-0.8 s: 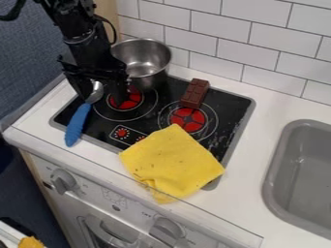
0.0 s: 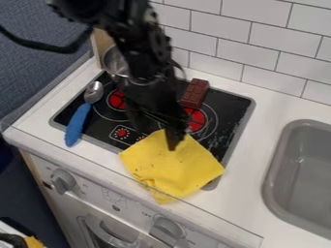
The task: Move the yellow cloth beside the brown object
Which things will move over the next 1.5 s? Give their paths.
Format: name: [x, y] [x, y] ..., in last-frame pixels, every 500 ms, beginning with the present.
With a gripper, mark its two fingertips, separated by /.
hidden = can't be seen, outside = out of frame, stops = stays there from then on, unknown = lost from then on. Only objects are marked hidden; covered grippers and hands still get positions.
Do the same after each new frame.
yellow cloth: [171, 163] [172, 164] [203, 137] [231, 117]
brown chocolate bar: [195, 93] [195, 93] [197, 90] [203, 86]
black robot gripper: [141, 132]/[172, 149] [159, 143]/[189, 161] [197, 119]/[228, 134] [225, 101]/[258, 112]

